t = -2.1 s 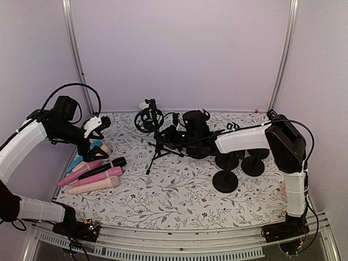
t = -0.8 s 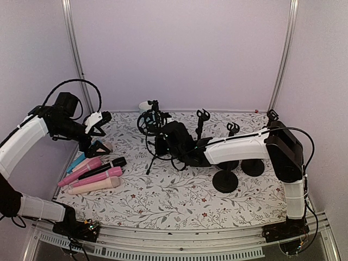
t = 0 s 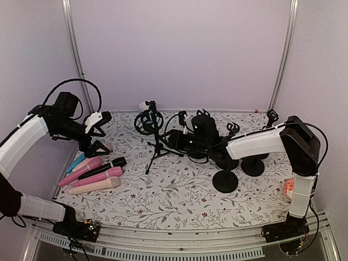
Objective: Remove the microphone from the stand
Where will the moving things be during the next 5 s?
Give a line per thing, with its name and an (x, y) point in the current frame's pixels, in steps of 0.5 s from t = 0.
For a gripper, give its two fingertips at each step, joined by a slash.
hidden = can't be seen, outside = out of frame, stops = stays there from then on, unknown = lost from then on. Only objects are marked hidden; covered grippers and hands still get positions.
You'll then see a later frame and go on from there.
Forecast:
black tripod stand with shock mount: (154, 134) (154, 133) (153, 133) (152, 133) (152, 133) (151, 132) (150, 132) (148, 130) stops
robot's right gripper: (160, 138)/(168, 140) (155, 138)/(160, 142) (155, 138)/(157, 141) (156, 142)/(157, 142) (154, 137)/(158, 140) (153, 135)/(156, 137) (155, 135)/(157, 137) (156, 135)/(158, 136) (159, 141)/(166, 142) (151, 124)/(156, 130) (149, 130)/(153, 137)

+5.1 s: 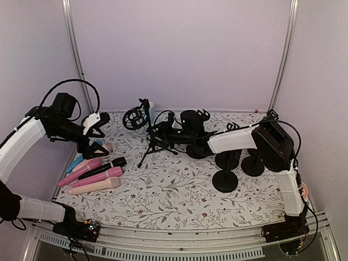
black tripod stand with shock mount: (146, 129) (146, 129) (146, 128) (146, 129) (147, 129) (149, 130) (151, 130) (161, 138) (150, 146) stops
robot's left gripper: (104, 136)/(108, 154) (104, 136)/(108, 154) (104, 136)/(108, 154) (105, 136)/(108, 153) (112, 130)/(116, 143) stops
robot's right gripper: (148, 130)/(152, 136) (148, 132)/(151, 137) (148, 131)/(150, 134) (149, 131)/(151, 134) (151, 132)/(154, 135) (152, 134)/(156, 135) (154, 133)/(160, 134) (160, 140)/(170, 143) (162, 142)/(169, 144) (163, 135)/(170, 138) (154, 135)/(159, 139)

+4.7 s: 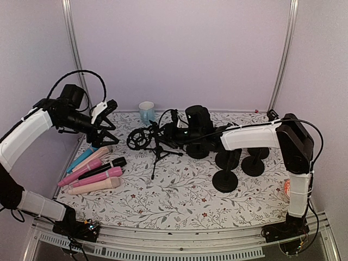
robot's left gripper: (115, 129)/(118, 142) (115, 130)/(118, 143) (115, 130)/(118, 144) (114, 130)/(118, 144) (118, 133)/(121, 146) (126, 139)/(129, 151) (126, 139)/(129, 151) (126, 139)/(129, 151) (106, 135)/(115, 150) (96, 140)/(110, 153) (96, 141)/(111, 151)
robot's right gripper: (154, 134)/(159, 138) (156, 136)/(161, 141) (159, 139)/(163, 143) (159, 138)/(161, 139) (158, 138)/(160, 140) (157, 138)/(160, 139) (154, 139)/(163, 136) (156, 117)/(167, 115) (180, 119)/(203, 116) (242, 128)/(264, 132) (250, 151)/(271, 154)

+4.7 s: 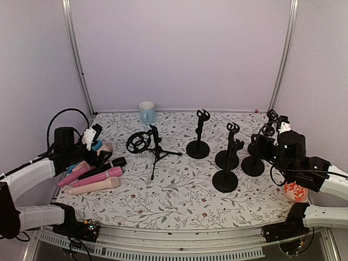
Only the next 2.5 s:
black round-base microphone stand: (257, 156) (257, 156) (259, 154) (261, 149) (261, 145) (259, 144)
robot's left gripper: (97, 142)/(111, 154) (95, 140)/(111, 150) (92, 139)/(108, 145) (88, 131)/(105, 136) (84, 132)/(102, 135) (83, 132)/(101, 135)
robot's right gripper: (252, 136)/(273, 141) (252, 150)/(274, 152) (268, 138)/(288, 142) (273, 131)/(292, 135) (268, 129)/(287, 131) (268, 130)/(286, 131)

